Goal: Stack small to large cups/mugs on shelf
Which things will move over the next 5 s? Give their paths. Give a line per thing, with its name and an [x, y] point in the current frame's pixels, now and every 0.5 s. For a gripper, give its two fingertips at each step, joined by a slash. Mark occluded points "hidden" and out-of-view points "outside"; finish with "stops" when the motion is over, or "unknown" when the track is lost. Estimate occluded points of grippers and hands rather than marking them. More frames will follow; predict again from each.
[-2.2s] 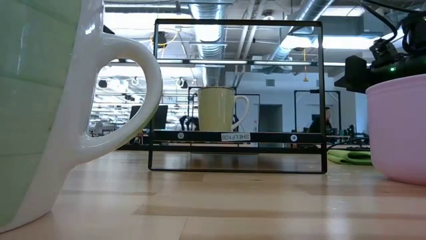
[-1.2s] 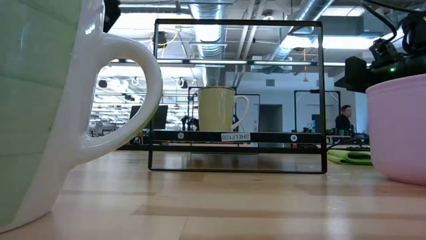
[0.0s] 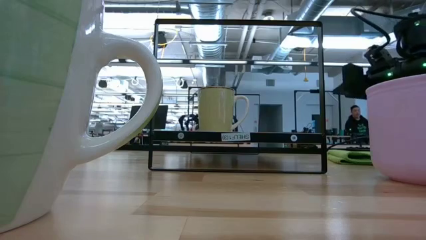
right gripper: [332, 92]/[333, 90] [331, 105]/[332, 103] stops

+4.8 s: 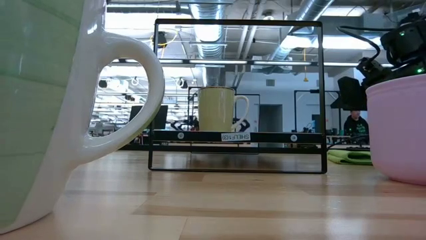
large light green mug with white handle: [47, 105] [49, 103] [56, 94] [57, 91] [52, 79] [92, 29] hidden [170, 11] [191, 31] [202, 50] [211, 74]
left gripper: outside outside outside [82, 35]/[94, 37] [81, 43]/[93, 45] outside outside [149, 6]/[144, 11] [178, 20]/[173, 25] [194, 40]/[190, 44] [205, 64]/[203, 67]

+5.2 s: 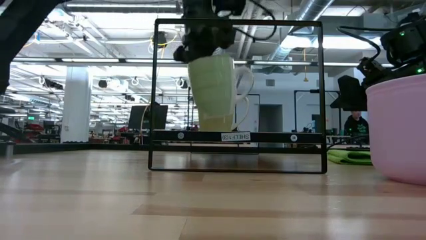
large light green mug with white handle: [214, 85] [215, 98] [213, 101] [215, 103] [217, 104] [218, 103] [217, 104] stops
left gripper: [209, 75]/[207, 78] [206, 87]/[204, 89] [202, 89]/[200, 91] [202, 91]/[199, 93] [202, 92]/[199, 94] [203, 92]/[200, 94] [202, 93]/[199, 95] [202, 94]/[199, 95] [204, 94]/[199, 95] [204, 94]/[193, 97] [205, 94]/[191, 97]

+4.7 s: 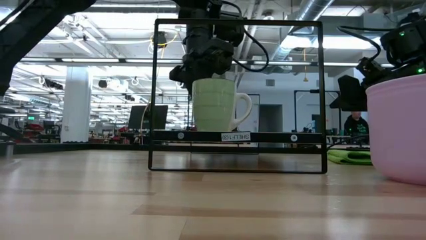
left gripper: [204, 94]/[190, 97] [206, 94]/[192, 97] [209, 88]/[198, 90] [217, 58]/[213, 57] [215, 6]/[212, 6] outside outside [132, 44]/[131, 41] [130, 58]/[129, 55] [124, 66]/[124, 62] [119, 67]/[119, 64]
right gripper: [329, 107]/[331, 105] [329, 111]/[331, 109] [329, 115]/[331, 113] [329, 115]/[331, 113] [329, 115]/[331, 113] [326, 113]/[327, 111] [323, 110]/[324, 108] [317, 86]/[318, 83] [314, 75]/[316, 72] [314, 74]/[315, 71] [314, 65]/[315, 63]

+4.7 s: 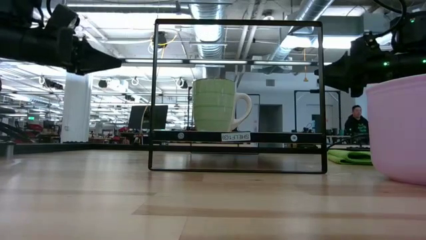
left gripper: [122, 65]/[122, 61] [117, 68]/[116, 65] [114, 70]/[113, 67] stops
right gripper: [314, 74]/[315, 71] [313, 60]/[315, 57] [321, 48]/[322, 51] [343, 41]/[342, 55] [364, 33]/[362, 60] [379, 62]/[365, 81] [395, 93]/[371, 100] [410, 110]/[385, 111] [415, 111]/[393, 111] [424, 110]/[406, 110] [425, 110]/[411, 111]

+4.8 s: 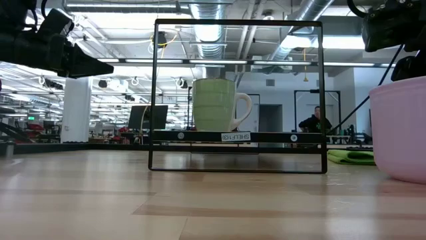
pink plastic cup: [403, 129] [403, 129] [403, 129] [403, 129] [403, 129] [404, 129] [406, 129] [409, 124] [402, 124] [389, 103] [334, 82]
right gripper: [425, 110]/[412, 111] [425, 110]/[411, 111] [425, 110]/[409, 111] [424, 109]/[407, 110] [423, 109]/[406, 109] [420, 108]/[409, 109] [419, 108]/[413, 109] [419, 107]/[414, 108] [410, 102]/[405, 103] [394, 85]/[389, 86] [347, 69]/[346, 69]

